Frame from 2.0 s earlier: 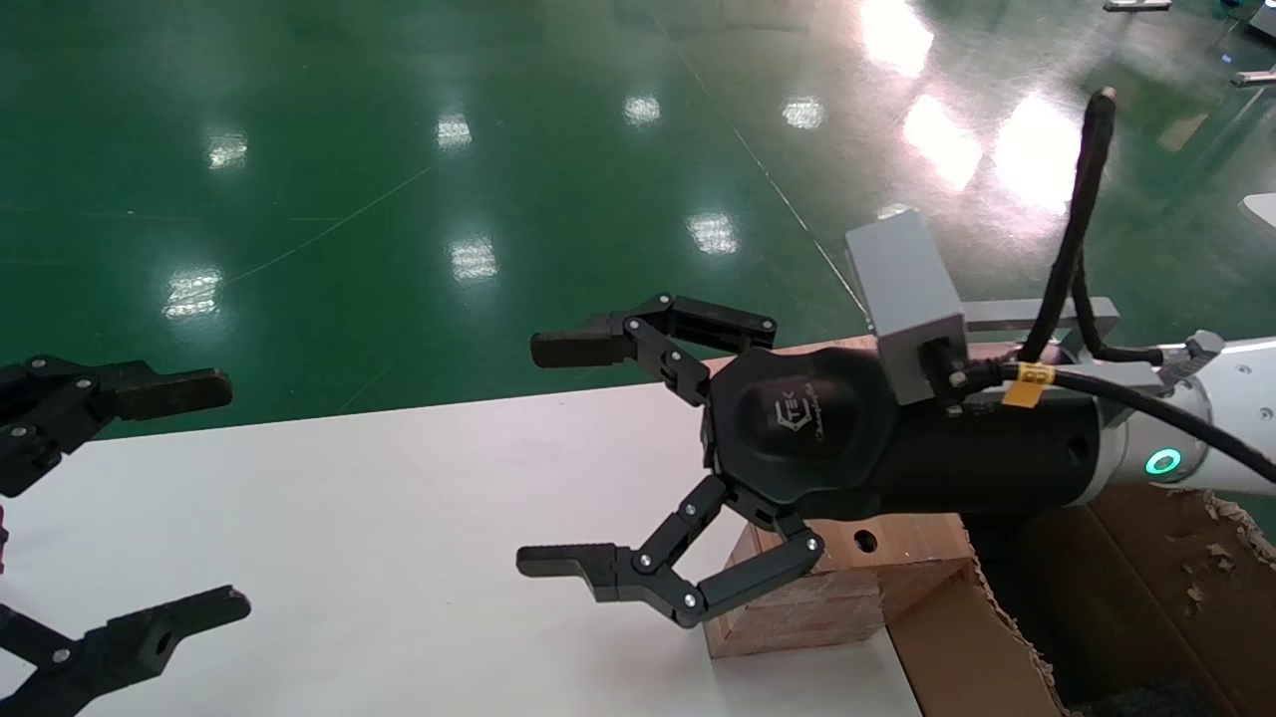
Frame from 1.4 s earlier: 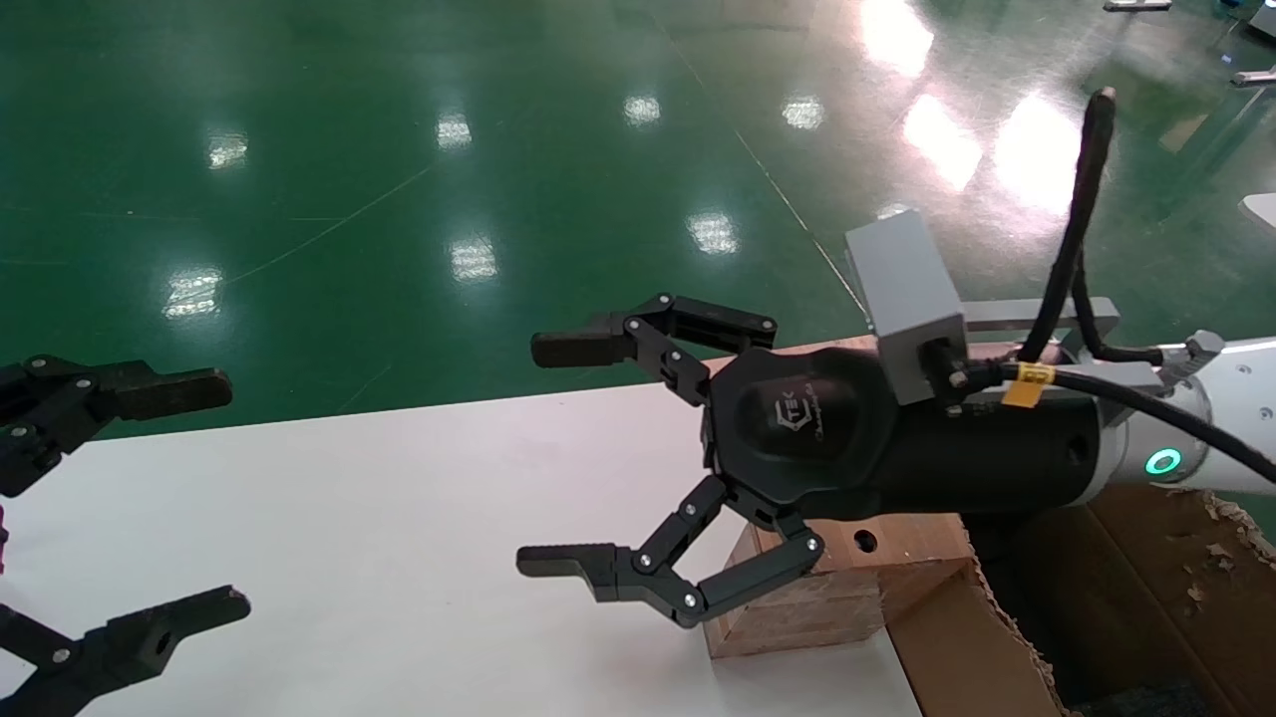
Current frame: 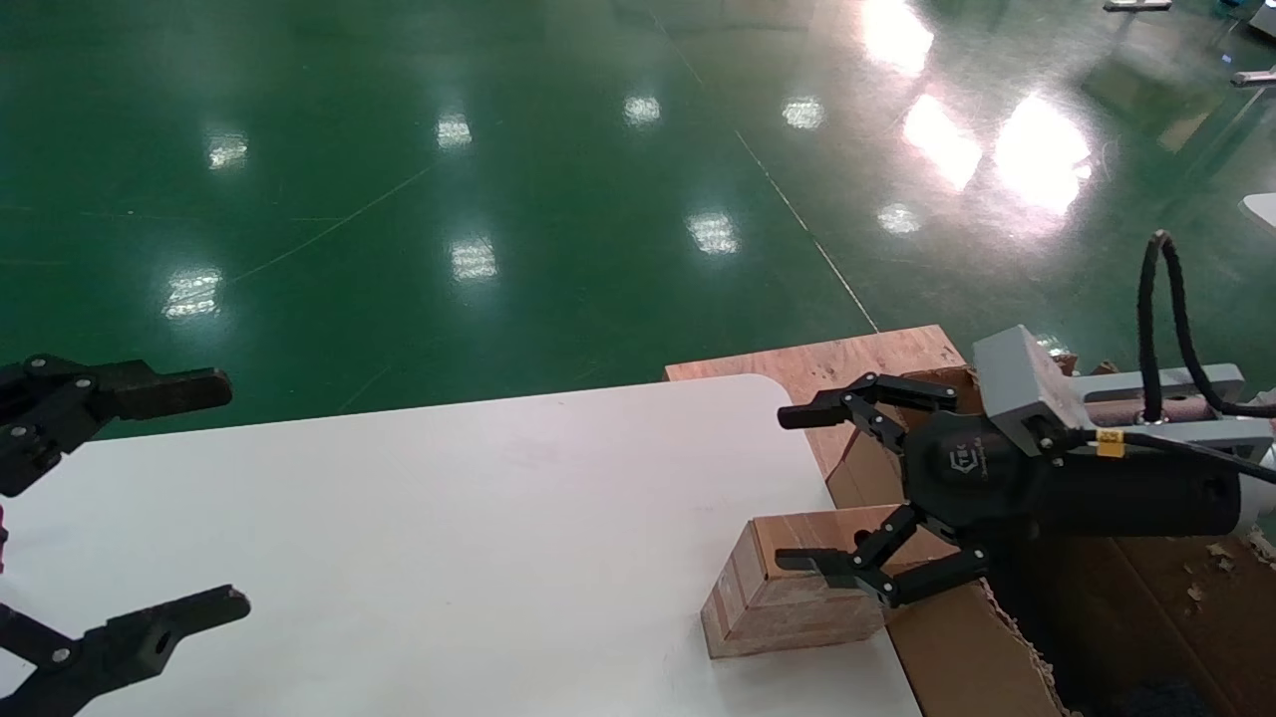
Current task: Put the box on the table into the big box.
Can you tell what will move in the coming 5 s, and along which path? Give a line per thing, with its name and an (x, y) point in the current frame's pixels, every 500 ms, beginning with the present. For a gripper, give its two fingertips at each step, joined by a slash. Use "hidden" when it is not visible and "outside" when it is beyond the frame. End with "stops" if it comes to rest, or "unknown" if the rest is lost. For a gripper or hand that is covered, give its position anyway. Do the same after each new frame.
small brown cardboard box: (827, 576) (827, 576) (827, 576) (827, 576) (827, 576) (827, 576) (827, 576) (826, 575) (822, 574) (866, 398) (1088, 356)
robot's left gripper: (104, 594)/(97, 402) (104, 594)/(97, 402) (104, 594)/(97, 402) (104, 594)/(97, 402) (104, 594)/(97, 402) (104, 594)/(97, 402) (104, 594)/(97, 402) (105, 592)/(98, 403) (122, 571)/(114, 413) (145, 526)/(139, 441) (152, 492)/(150, 469)
robot's right gripper: (773, 551)/(773, 440) (776, 584)/(770, 473) (808, 584)/(799, 482) (817, 589)/(809, 492) (837, 605)/(827, 509) (847, 601)/(836, 505) (845, 600)/(834, 508) (836, 590)/(829, 520) (819, 566)/(816, 526) (860, 410)/(865, 374) (1107, 292)/(1128, 262)

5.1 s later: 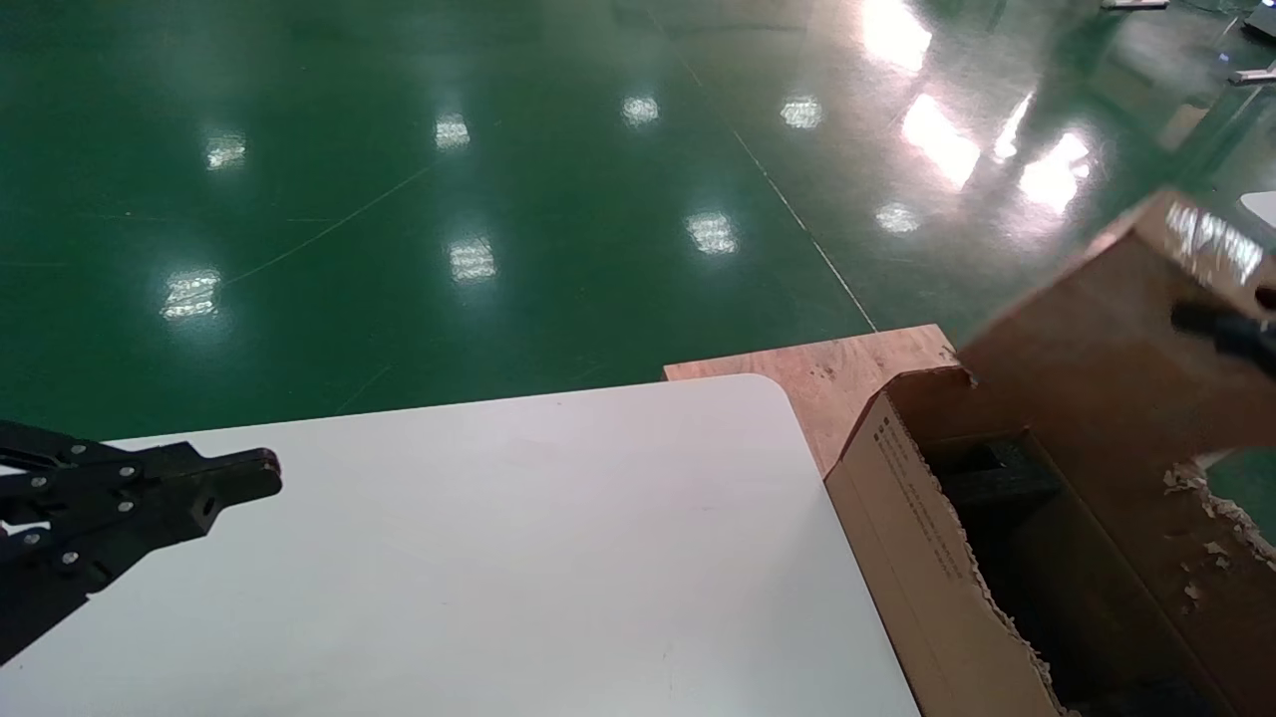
small brown cardboard box: (1140, 356) (1173, 460) (1209, 511) (1210, 532) (1195, 538) (1183, 546) (1173, 552) (1166, 562) (1150, 575) (1138, 582) (1140, 588)
robot's right gripper: (1140, 313)/(1162, 284) (1212, 391)/(1241, 374) (1268, 437)/outside (1261, 478)/outside (1241, 498)/(1272, 491) (1224, 500)/(1254, 494) (1211, 502)/(1240, 497) (1199, 517)/(1228, 511) (1175, 535)/(1203, 530) (1159, 551)/(1186, 545) (1163, 551)/(1191, 545)

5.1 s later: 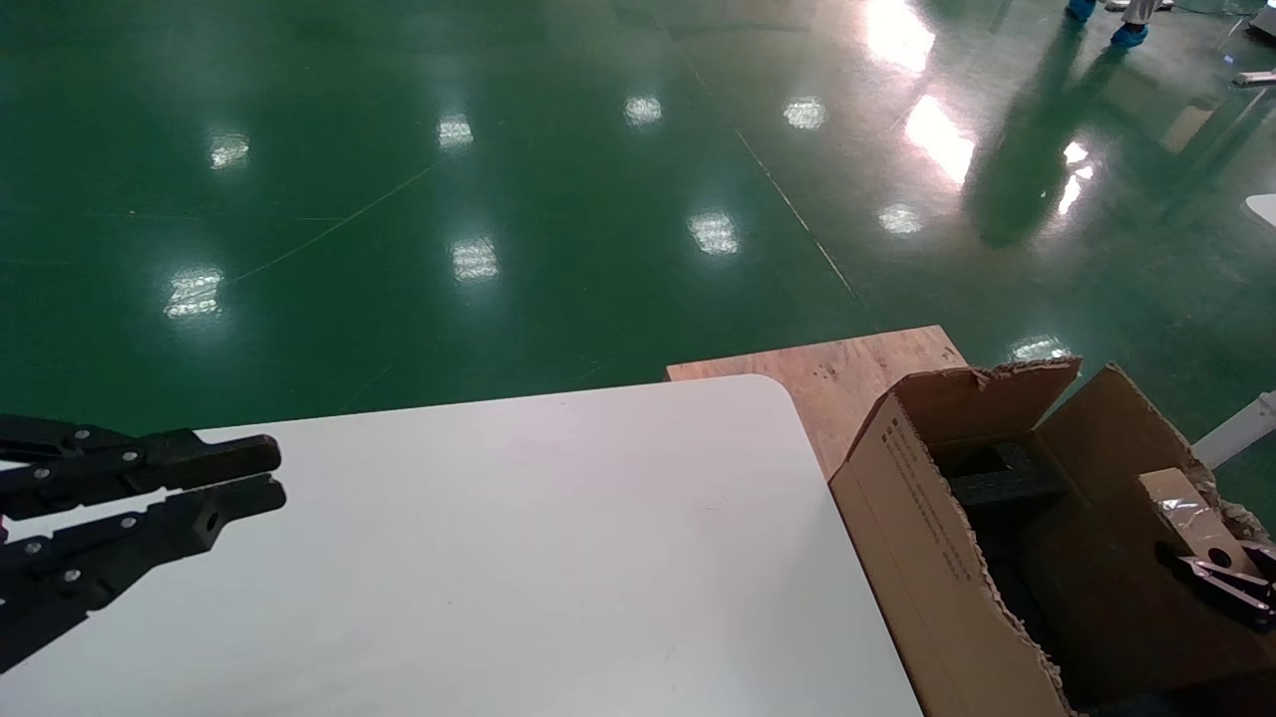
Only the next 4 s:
small brown cardboard box: (1140, 590) (1148, 580) (1138, 580) (1069, 623) stops
robot's left gripper: (152, 489)/(151, 471) (147, 517)/(142, 447) (125, 565)/(117, 416) (106, 590)/(99, 403) stops
robot's right gripper: (1163, 550)/(1191, 544) (1177, 538)/(1205, 530) (1181, 537)/(1215, 528) (1171, 540)/(1228, 522) (1101, 477)/(1164, 435) (976, 381)/(1029, 313) (938, 357)/(989, 283) (891, 335)/(934, 251) (749, 349)/(773, 244)

